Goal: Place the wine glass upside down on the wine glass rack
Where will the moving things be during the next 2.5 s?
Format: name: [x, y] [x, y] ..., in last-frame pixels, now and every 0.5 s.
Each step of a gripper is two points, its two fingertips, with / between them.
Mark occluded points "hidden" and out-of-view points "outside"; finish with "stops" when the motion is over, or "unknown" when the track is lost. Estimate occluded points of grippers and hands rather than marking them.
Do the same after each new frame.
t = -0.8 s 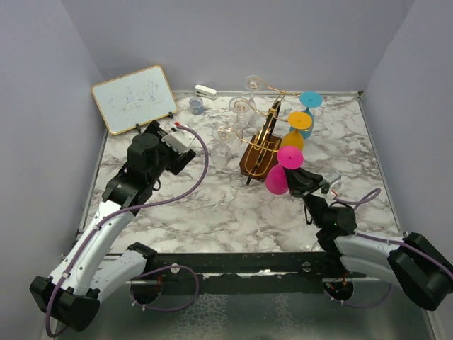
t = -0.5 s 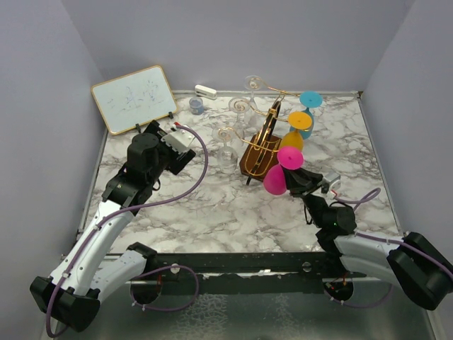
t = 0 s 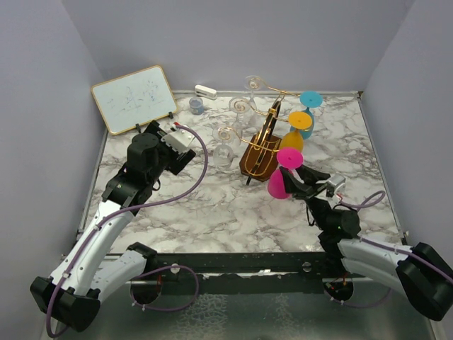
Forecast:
robot's left gripper: [158, 133]/[181, 152] [152, 136]/[177, 152] [151, 142]/[176, 156] [147, 148]/[172, 161] [149, 162]/[172, 174] [141, 166]/[166, 175]
robot's right gripper: [282, 165]/[292, 159] [284, 172]/[307, 158] [280, 176]/[303, 165] [285, 175]/[309, 164] [291, 176]/[317, 161] [318, 138]/[344, 136]

